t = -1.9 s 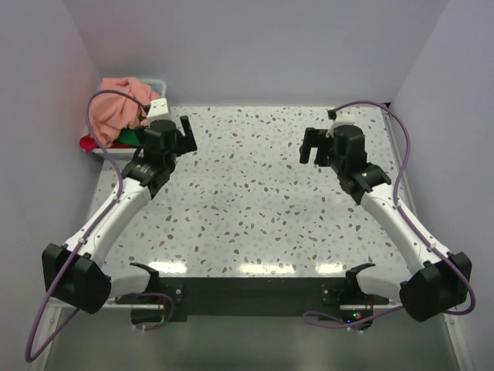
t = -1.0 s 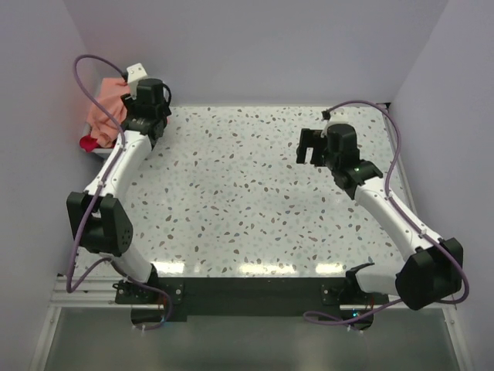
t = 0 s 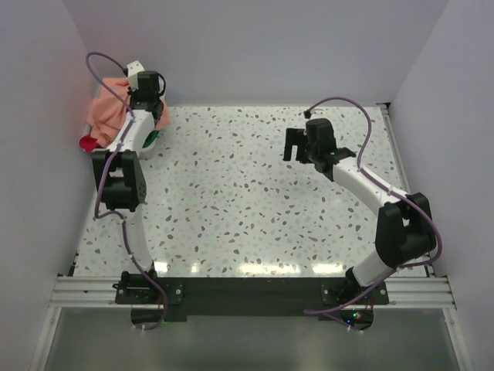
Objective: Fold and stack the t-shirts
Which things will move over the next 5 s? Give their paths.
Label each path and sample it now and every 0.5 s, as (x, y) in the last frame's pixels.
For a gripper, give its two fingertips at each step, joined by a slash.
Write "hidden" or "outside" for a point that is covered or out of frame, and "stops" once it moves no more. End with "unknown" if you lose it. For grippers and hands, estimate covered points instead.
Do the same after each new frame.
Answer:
salmon pink t-shirt: (123, 109) (131, 107) (139, 106) (198, 136) (311, 188) (279, 198) (241, 207) (238, 211) stops
robot's left gripper: (144, 105)/(149, 103) (148, 103)/(148, 103) (193, 81)/(193, 81) (274, 109)/(274, 109) (310, 109)/(310, 109) (239, 114)/(239, 114) (204, 155)/(239, 150) (188, 182)/(218, 173) (187, 186)/(209, 180) (192, 198)/(209, 194) (189, 200)/(203, 195)
robot's right gripper: (285, 152)/(310, 153) (286, 152)/(311, 153) (316, 128)/(346, 135) (350, 132)/(381, 144) (358, 136)/(389, 150) (350, 140)/(382, 153) (337, 152)/(367, 162) (320, 168)/(349, 174) (313, 173)/(340, 179) (293, 190)/(319, 190) (274, 206)/(298, 202)

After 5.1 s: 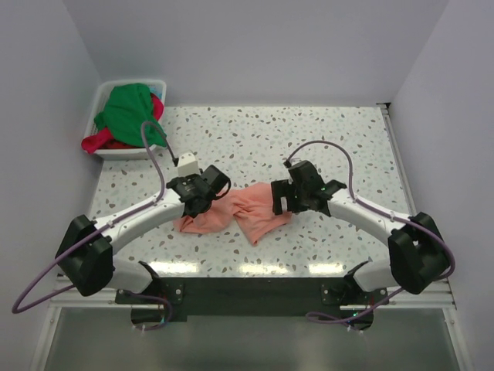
salmon pink t-shirt: (235, 211) (235, 211) (235, 211) (235, 211) (235, 211) (235, 211) (235, 211) (236, 210) (242, 203) (252, 195) (258, 182)
robot's left gripper: (188, 198)/(199, 193) (186, 191)/(187, 190) (183, 190)/(185, 189) (183, 189)/(186, 188) (180, 190)/(191, 185) (178, 195)/(196, 188) (183, 202)/(200, 196) (187, 200)/(193, 197) (188, 196)/(188, 196) (170, 182)/(170, 182) (147, 157)/(147, 157)
robot's right gripper: (274, 210)/(297, 206) (272, 214)/(295, 210) (274, 212)/(298, 207) (276, 208)/(300, 204) (279, 206)/(292, 204) (271, 209)/(295, 204) (275, 216)/(292, 213) (286, 214)/(286, 214) (310, 188)/(311, 188) (346, 165)/(346, 165) (365, 136)/(365, 136)

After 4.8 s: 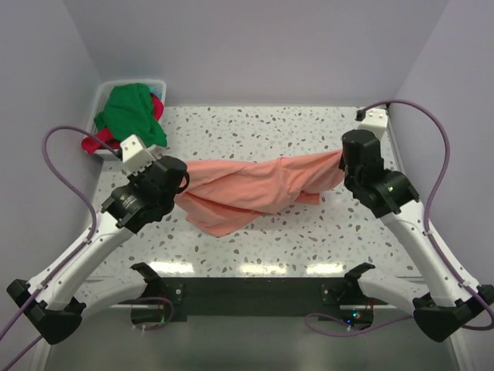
salmon pink t-shirt: (252, 188) (264, 175) (273, 177) (274, 187) (270, 183) (267, 174) stops
robot's left gripper: (160, 171)/(160, 171) (138, 153)/(138, 153) (133, 149)/(133, 149) (180, 156)/(180, 156) (178, 146)/(178, 146) (167, 137)/(182, 127) (162, 142)/(184, 129) (166, 192)/(190, 181) (163, 222)/(182, 212) (173, 222)/(182, 217) (172, 219)/(172, 219)
robot's right gripper: (354, 150)/(355, 150) (379, 127)/(380, 127) (403, 126)/(404, 126) (349, 141)/(349, 141) (338, 125)/(338, 125) (324, 111)/(344, 115) (326, 121)/(351, 127) (307, 166)/(332, 168) (305, 183)/(329, 185) (307, 185)/(331, 187) (315, 192)/(337, 195)

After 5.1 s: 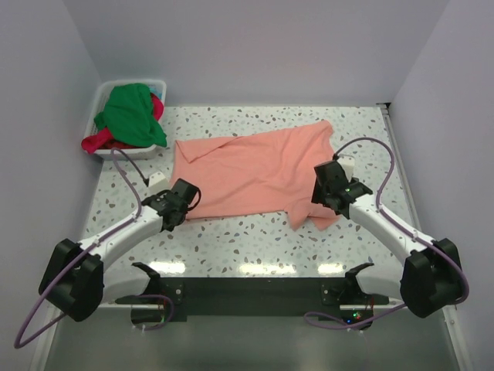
salmon pink t-shirt: (266, 175) (266, 174) (266, 174) (266, 174) (265, 173) (263, 168) (266, 162) (279, 157) (272, 165) (272, 165) (280, 124)
robot's left gripper: (170, 214)/(170, 214) (167, 208)/(167, 208) (167, 208)/(167, 208) (168, 208)/(168, 208) (167, 206)/(167, 206) (156, 174)/(156, 174) (144, 135)/(144, 135) (136, 107)/(136, 107) (91, 99)/(91, 99) (141, 74)/(141, 74) (133, 71)/(133, 71)
robot's right gripper: (320, 197)/(341, 201) (328, 217)/(335, 219) (317, 225)/(328, 228) (315, 225)/(323, 227) (323, 226)/(323, 226) (342, 176)/(342, 176) (381, 118)/(381, 118) (420, 92)/(420, 92) (455, 94)/(455, 94) (408, 39)/(408, 39) (419, 34)/(419, 34)

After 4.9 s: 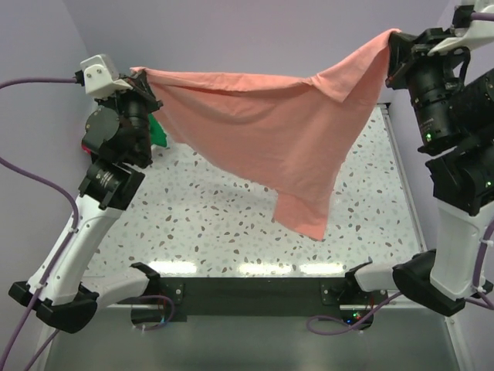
salmon pink t-shirt: (279, 125) (281, 121) (289, 178) (272, 196) (263, 191) (262, 176) stops
robot's left gripper: (141, 70)/(141, 70) (91, 86)/(91, 86) (120, 79)/(120, 79) (193, 127)/(193, 127) (190, 109)/(190, 109) (173, 107)/(194, 98) (173, 119)/(195, 112) (172, 154)/(191, 148) (174, 170)/(189, 165) (170, 186)/(185, 180) (164, 191)/(178, 183)
robot's right gripper: (399, 30)/(399, 30) (492, 62)/(492, 62) (452, 54)/(452, 54) (322, 105)/(322, 105) (310, 91)/(310, 91) (312, 87)/(331, 89) (313, 103)/(334, 107) (298, 149)/(316, 150) (295, 171)/(313, 172) (294, 176)/(312, 177) (294, 176)/(312, 177)

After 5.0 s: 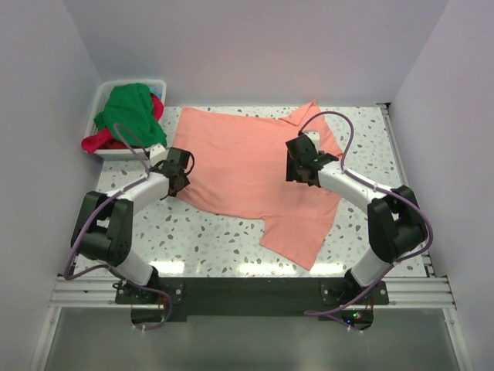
robot's left gripper: (163, 192)/(178, 183) (160, 199)/(177, 189) (157, 200)/(173, 190) (149, 221)/(165, 209) (150, 210)/(168, 197) (165, 197)/(183, 186) (163, 202)/(182, 191) (155, 217)/(172, 205) (149, 219)/(162, 207) (156, 211)/(158, 210) (157, 211)/(157, 211)
robot's right gripper: (294, 176)/(311, 177) (292, 176)/(311, 177) (292, 176)/(311, 177) (292, 179)/(310, 180) (300, 186)/(320, 187) (302, 203)/(321, 204) (302, 216)/(320, 218) (296, 238)/(313, 240) (305, 245)/(323, 247) (309, 250)/(326, 253) (308, 255)/(326, 257)

